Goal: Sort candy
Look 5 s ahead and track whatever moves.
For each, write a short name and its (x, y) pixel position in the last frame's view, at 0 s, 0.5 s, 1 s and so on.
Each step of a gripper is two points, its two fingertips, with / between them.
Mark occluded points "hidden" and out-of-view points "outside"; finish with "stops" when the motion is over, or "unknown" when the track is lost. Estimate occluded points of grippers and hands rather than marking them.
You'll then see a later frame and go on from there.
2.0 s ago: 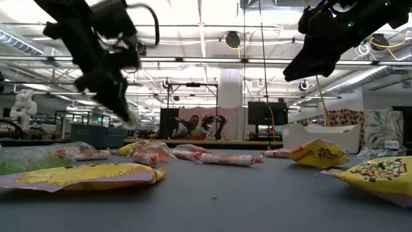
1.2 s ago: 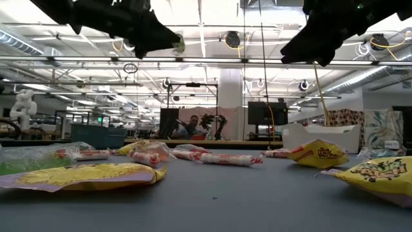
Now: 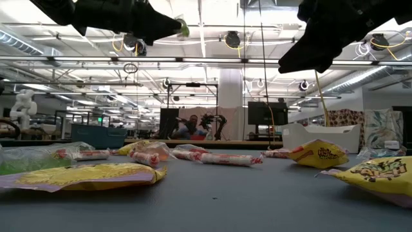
green ring candy in clear wrapper: (183, 28) (183, 27) (182, 27) (187, 31) (188, 107) (193, 151) (192, 151) (190, 148) (201, 99) (226, 53) (239, 44)
red ring candy in clear wrapper: (191, 151) (191, 151) (191, 151) (191, 151) (191, 151) (196, 151) (199, 151) stops
robot's left gripper: (181, 29)/(180, 26) (182, 27)/(180, 31) (182, 28)/(181, 25) (185, 30)/(184, 22) (190, 44)/(187, 37) (185, 58)/(183, 53) (173, 85)/(172, 81) (173, 86)/(171, 83) (174, 88)/(173, 87) (177, 85)/(176, 83) (182, 77)/(181, 75)
robot's right gripper: (279, 64)/(279, 71) (280, 65)/(278, 70) (258, 25)/(257, 32) (208, 37)/(214, 47) (183, 47)/(188, 55) (197, 83)/(199, 87) (187, 140)/(191, 140) (189, 153)/(190, 153) (205, 107)/(205, 108) (238, 42)/(238, 44) (245, 47)/(246, 51)

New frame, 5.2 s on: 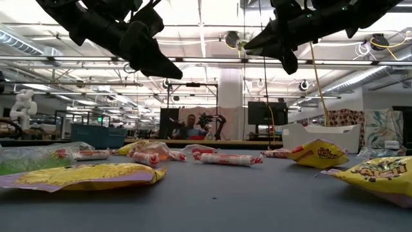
green ring candy in clear wrapper: (242, 46) (246, 53) (249, 62) (260, 81) (298, 101) hidden hidden hidden hidden hidden hidden
robot's left gripper: (182, 77)/(181, 74) (183, 75)/(182, 72) (185, 71)/(184, 69) (186, 69)/(186, 66) (187, 67)/(187, 64) (187, 65)/(188, 62) (187, 64)/(188, 60) (179, 80)/(183, 79) (189, 115)/(192, 114) (188, 142)/(194, 142) (196, 154)/(199, 156)
robot's right gripper: (245, 48)/(246, 52) (247, 55)/(248, 56) (251, 66)/(251, 66) (264, 84)/(265, 84) (300, 102)/(302, 102) (308, 129)/(311, 128) (308, 125)/(313, 125) (288, 85)/(294, 88) (273, 68)/(273, 75) (261, 73)/(259, 80) (256, 75)/(253, 82)

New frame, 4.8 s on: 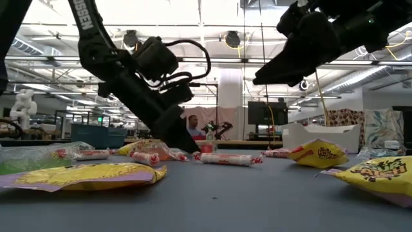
red ring candy in clear wrapper: (203, 148) (208, 148) (222, 107) (223, 92) (222, 89) (220, 89) (224, 87) (229, 76) (235, 63) (235, 63) (239, 70)
robot's left gripper: (195, 153)/(199, 155) (201, 151)/(202, 152) (212, 108)/(213, 107) (213, 96)/(213, 94) (213, 95)/(212, 93) (211, 97)/(211, 94) (209, 94)/(209, 79) (199, 86)/(202, 71) (197, 82)/(199, 66) (197, 81)/(199, 64) (198, 79)/(199, 62)
robot's right gripper: (255, 74)/(253, 81) (257, 77)/(254, 83) (257, 87)/(256, 89) (240, 87)/(241, 89) (221, 88)/(222, 90) (219, 92)/(219, 92) (223, 90)/(223, 90) (237, 68)/(238, 70) (238, 60)/(239, 62) (239, 61)/(239, 63) (242, 71)/(242, 70)

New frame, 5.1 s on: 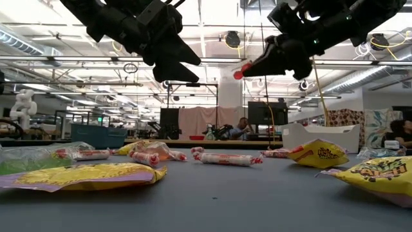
red ring candy in clear wrapper: (240, 72) (242, 73) (251, 77) (292, 89) (316, 117) hidden hidden hidden hidden hidden hidden
green ring candy in clear wrapper: (72, 151) (72, 151) (72, 151) (72, 151) (72, 151) (72, 151) (72, 151) (74, 150) (89, 142) (133, 105) (186, 55)
robot's left gripper: (198, 79)/(199, 63) (198, 79)/(199, 63) (196, 83)/(197, 67) (193, 87)/(196, 74) (192, 87)/(196, 73) (164, 102)/(166, 87) (93, 126)/(79, 123) (69, 153)/(50, 158) (76, 151)/(73, 152) (135, 103)/(135, 103) (183, 63)/(182, 62)
robot's right gripper: (243, 73)/(243, 73) (243, 74)/(243, 73) (253, 75)/(254, 75) (293, 89)/(294, 88) (316, 115)/(318, 114) (297, 90)/(304, 90) (287, 55)/(287, 62) (281, 58)/(279, 65) (266, 65)/(266, 73) (242, 68)/(241, 74) (207, 51)/(211, 58)

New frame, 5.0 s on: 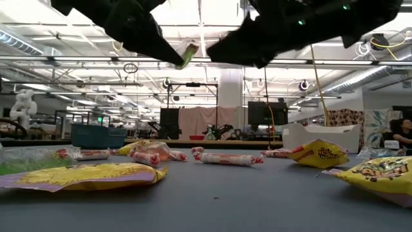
green ring candy in clear wrapper: (186, 55) (189, 63) (187, 65) (203, 63) (223, 59) (244, 50) (247, 46) (247, 49) (248, 50) (248, 50) (249, 54)
robot's left gripper: (183, 63)/(182, 62) (185, 69)/(184, 69) (184, 70)/(184, 70) (186, 71)/(183, 68) (185, 68)/(178, 63) (184, 68)/(177, 64) (188, 62)/(182, 57) (188, 62)/(182, 56) (191, 57)/(186, 50) stops
robot's right gripper: (207, 51)/(211, 58) (187, 45)/(194, 51) (184, 57)/(187, 60) (185, 58)/(187, 60) (212, 59)/(213, 61) (252, 43)/(252, 45) (248, 39)/(249, 42) (250, 45)/(250, 47) stops

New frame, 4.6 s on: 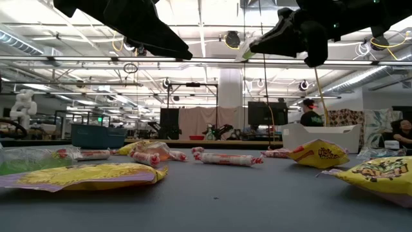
green ring candy in clear wrapper: (248, 50) (249, 55) (250, 61) (269, 82) (308, 113) hidden hidden hidden hidden hidden hidden
robot's left gripper: (192, 56)/(187, 49) (191, 57)/(187, 48) (191, 57)/(187, 48) (191, 58)/(187, 48) (192, 56)/(188, 47) (190, 58)/(188, 45) (137, 94)/(124, 83) outside outside outside outside
robot's right gripper: (251, 48)/(250, 47) (250, 46)/(250, 48) (250, 45)/(250, 49) (265, 80)/(267, 82) (307, 110)/(310, 110) (315, 131)/(321, 131) (306, 95)/(314, 98) (301, 64)/(303, 75) (291, 62)/(292, 73) (287, 59)/(289, 70) (293, 50)/(291, 63)

